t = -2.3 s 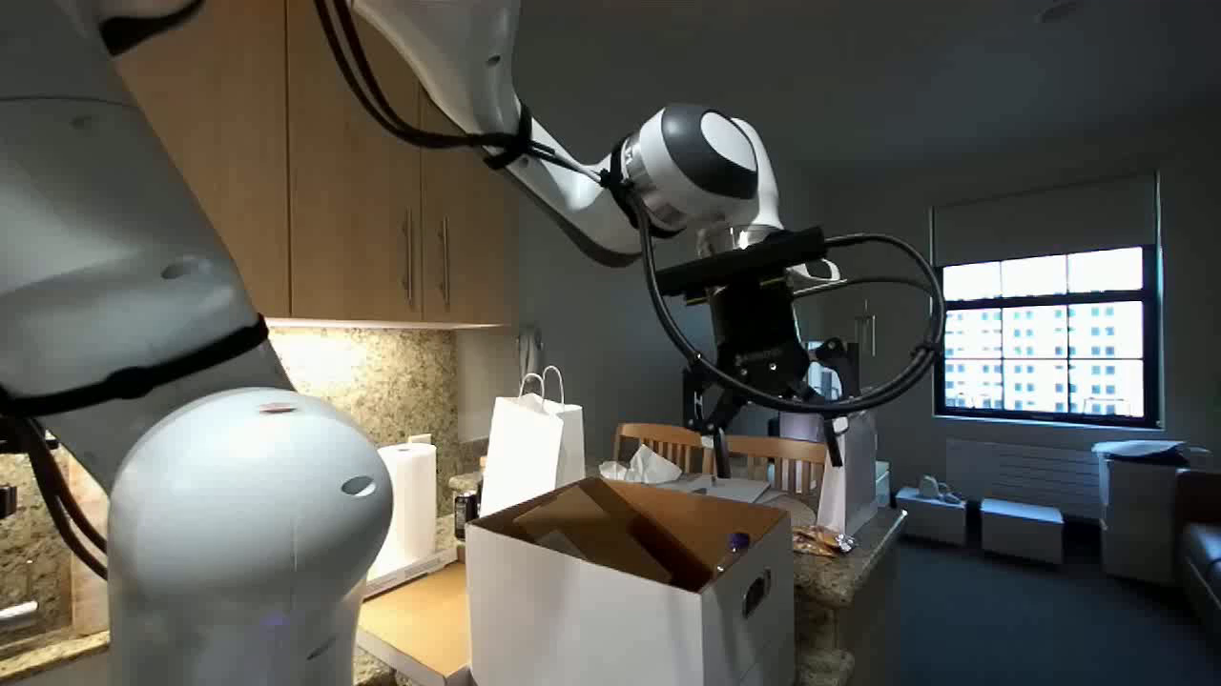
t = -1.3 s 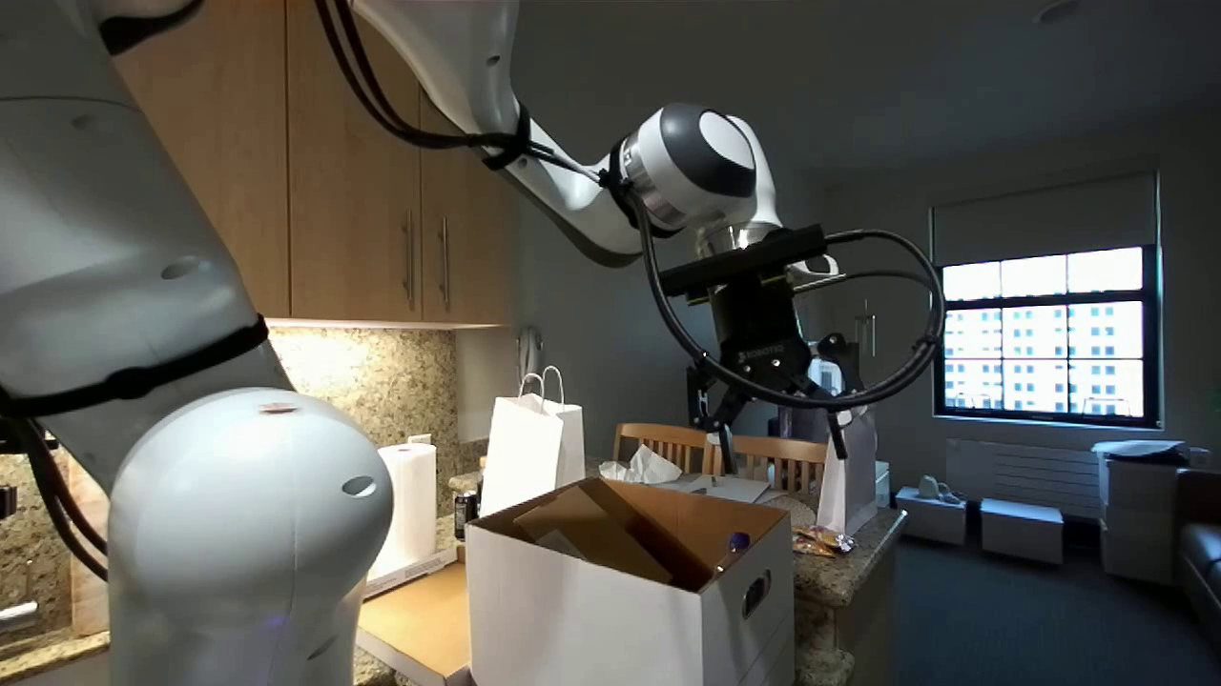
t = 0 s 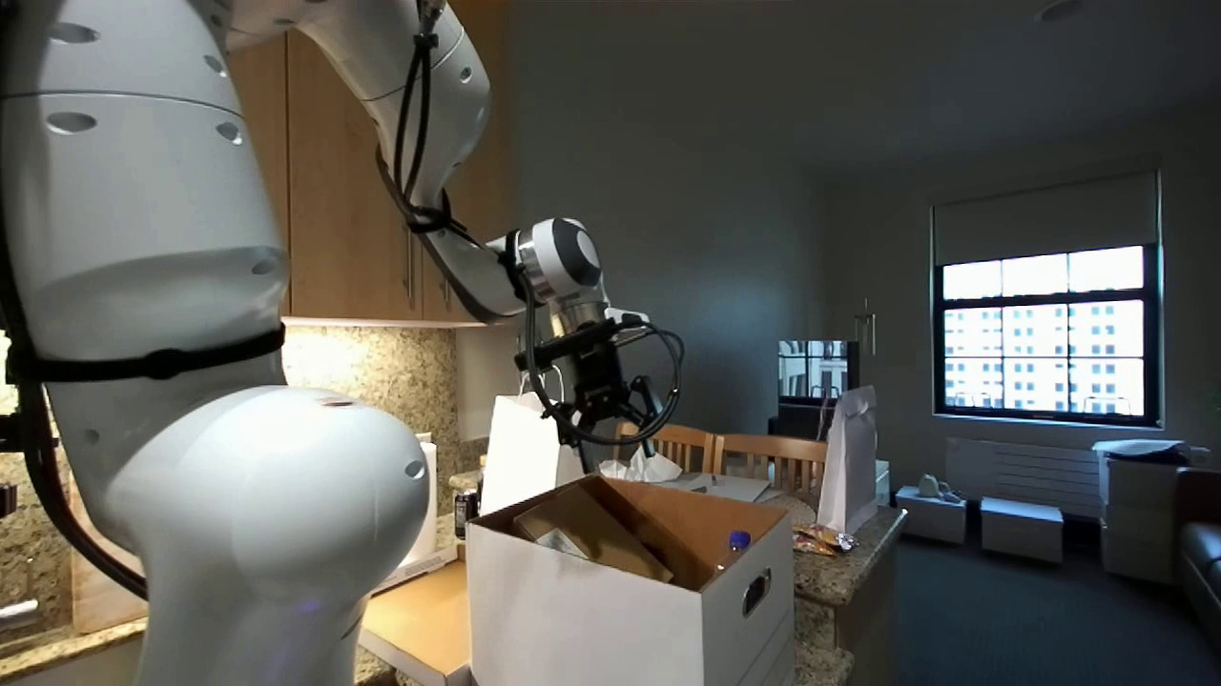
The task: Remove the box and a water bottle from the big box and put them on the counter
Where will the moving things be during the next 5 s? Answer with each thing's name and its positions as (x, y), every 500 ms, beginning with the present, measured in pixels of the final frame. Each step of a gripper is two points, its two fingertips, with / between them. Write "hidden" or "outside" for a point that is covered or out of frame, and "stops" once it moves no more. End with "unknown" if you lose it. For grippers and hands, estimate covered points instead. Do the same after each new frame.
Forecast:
gripper: (651, 458)/(595, 473) (589, 495)/(537, 509) (575, 501)/(524, 513) (562, 506)/(511, 515) (552, 518)/(501, 520) (574, 513)/(529, 507) (573, 520)/(529, 510) (568, 538)/(524, 527) (563, 533)/(520, 520) (562, 534)/(519, 521) (564, 548)/(522, 532)

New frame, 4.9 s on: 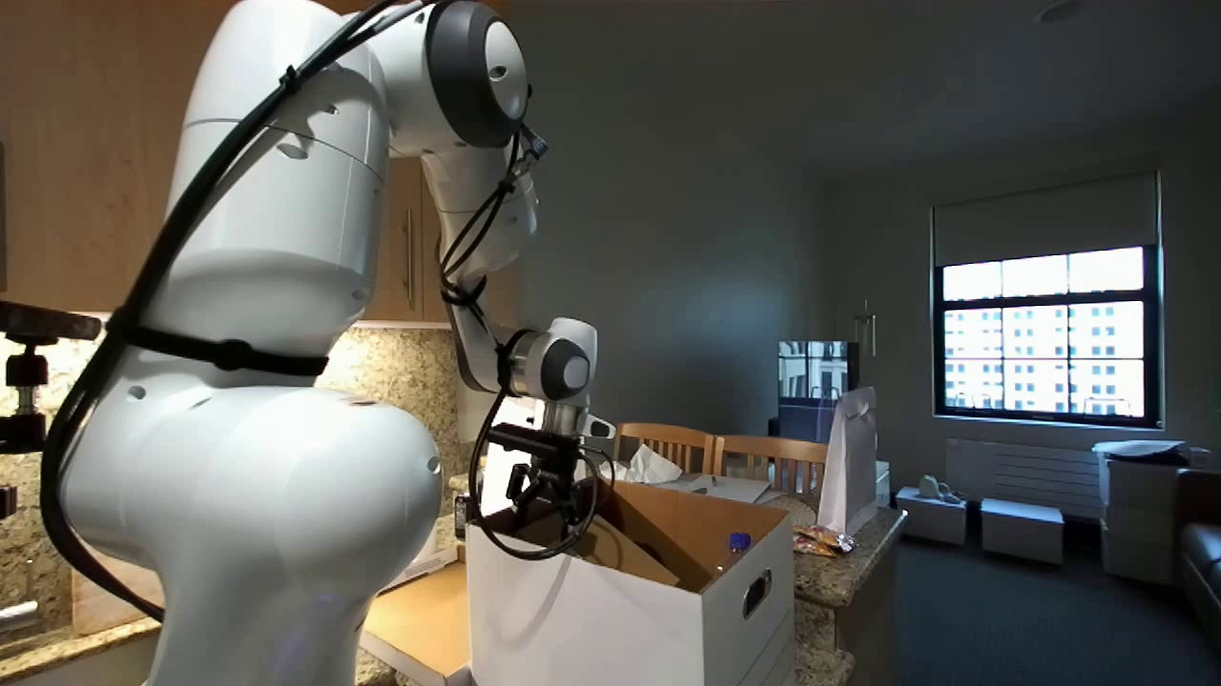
flat brown cardboard box: (601, 553) (620, 555) (643, 564) stops
gripper: (563, 547)/(521, 532) (590, 550)/(549, 532) (641, 540)/(602, 520) (683, 522)/(647, 498) (686, 509)/(657, 478) (604, 510)/(569, 488) (580, 513)/(537, 503) (588, 499)/(545, 504) (601, 516)/(560, 527) (612, 540)/(568, 553) (626, 535)/(582, 550)

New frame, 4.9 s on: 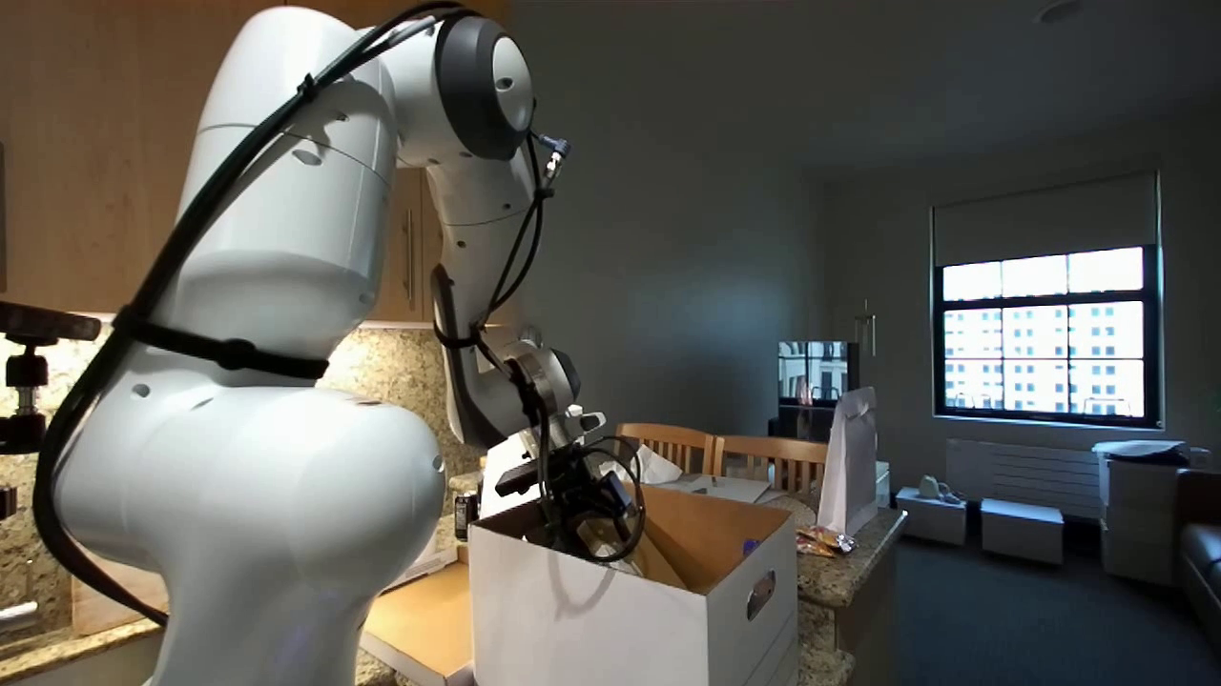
flat brown cardboard box: (637, 568) (640, 568) (647, 577) (648, 541) (650, 505) (633, 473) (582, 450) (539, 432) (515, 426) (485, 437) (466, 476)
water bottle with blue cap: (723, 595) (723, 595) (723, 595) (713, 587) (703, 579) (701, 577) (714, 588) (723, 595) stops
gripper: (625, 539)/(581, 554) (627, 529)/(588, 547) (643, 533)/(627, 544) (638, 539)/(626, 546) (643, 482)/(632, 489) (618, 418)/(607, 423) (561, 401)/(549, 407) (520, 385)/(508, 393) (495, 379)/(483, 388) (477, 394)/(464, 402) (463, 442)/(449, 447)

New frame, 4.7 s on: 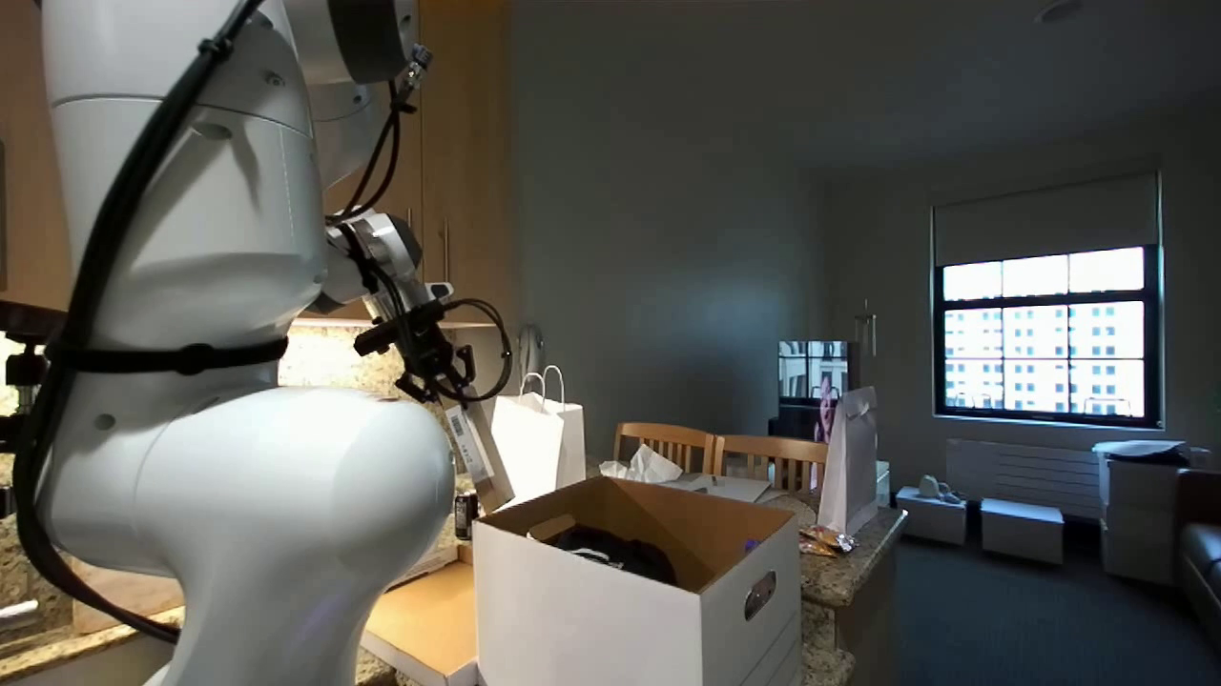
flat brown cardboard box: (473, 448) (463, 491) (452, 539) (444, 566) (436, 594) (431, 611) stops
gripper: (468, 409)/(454, 416) (464, 457)/(450, 463) (455, 493)/(441, 499) (465, 479)/(453, 486) (478, 472)/(451, 489) (483, 469)/(444, 494) (495, 444)/(456, 470) (521, 382)/(478, 408) (573, 384)/(527, 397) (625, 429)/(579, 430) (625, 433)/(579, 434)

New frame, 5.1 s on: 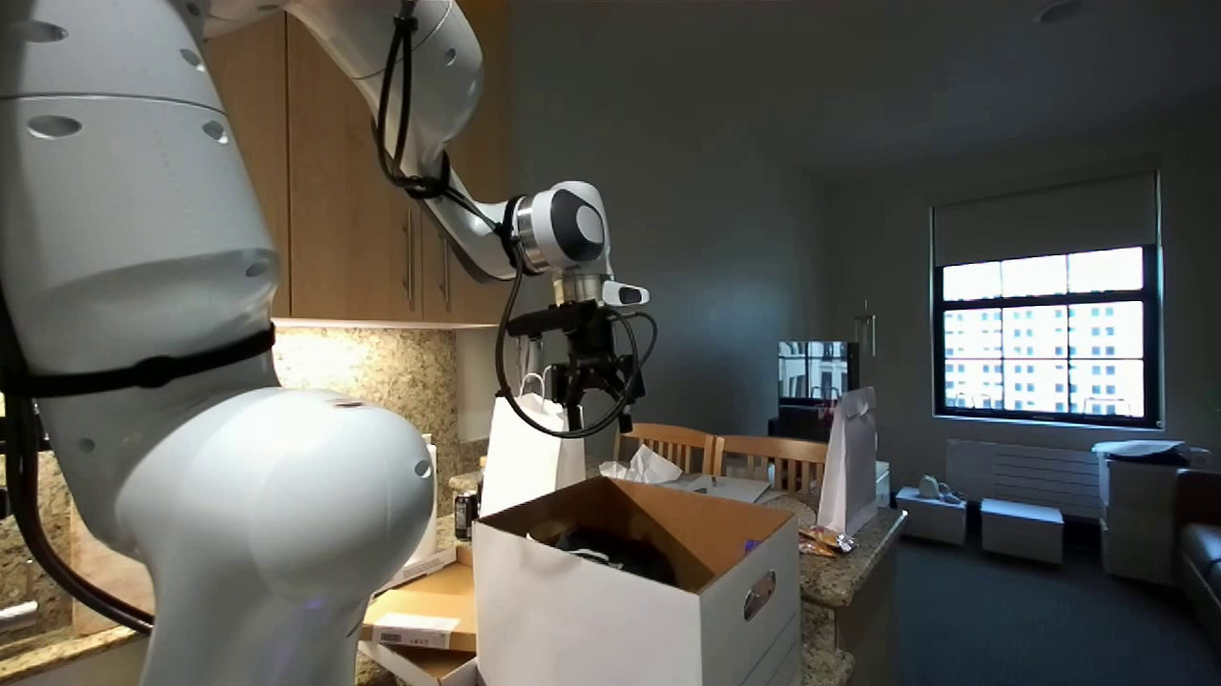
gripper: (625, 433)/(579, 434) (657, 406)/(609, 415) (690, 376)/(641, 393) (702, 329)/(654, 348) (723, 339)/(679, 354) (728, 368)/(683, 383) (733, 397)/(686, 412) (749, 423)/(704, 454) (734, 438)/(687, 468) (744, 465)/(698, 488) (751, 478)/(705, 495)

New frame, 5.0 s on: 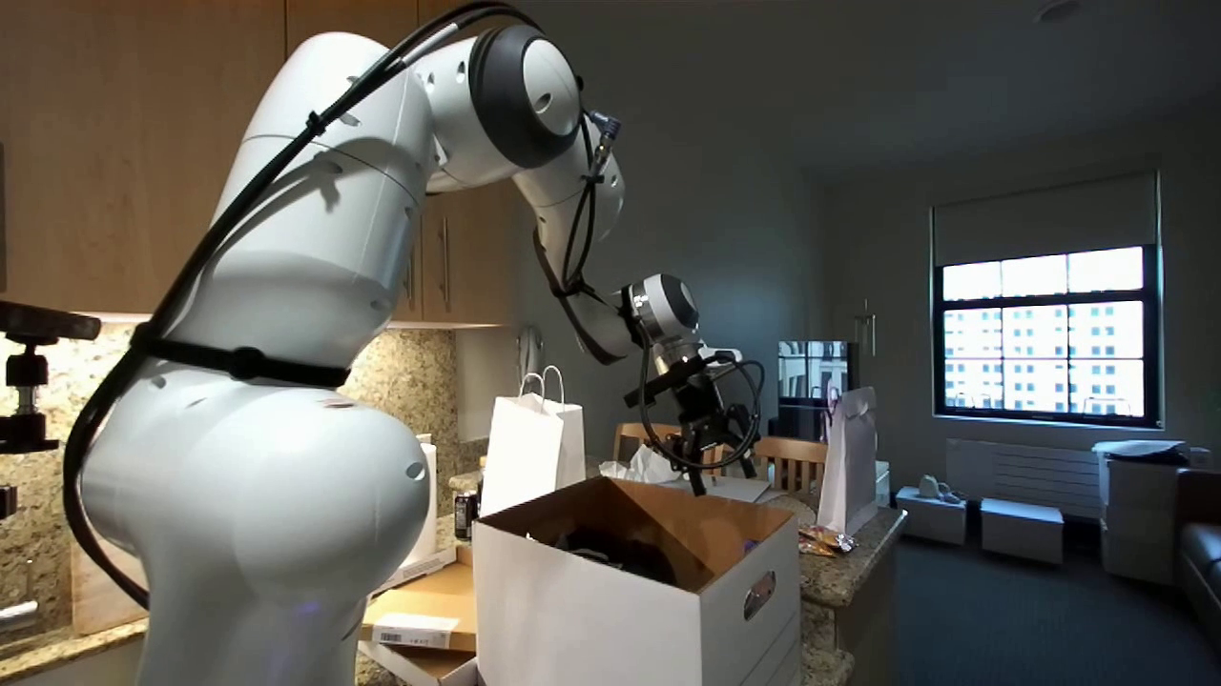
gripper: (751, 478)/(705, 495) (759, 496)/(712, 513) (772, 526)/(725, 542) (771, 532)/(725, 550) (758, 529)/(713, 548) (750, 533)/(705, 553) (768, 542)/(723, 562) (775, 547)/(731, 567) (768, 557)/(742, 568) (744, 554)/(741, 556) (741, 524)/(721, 530)

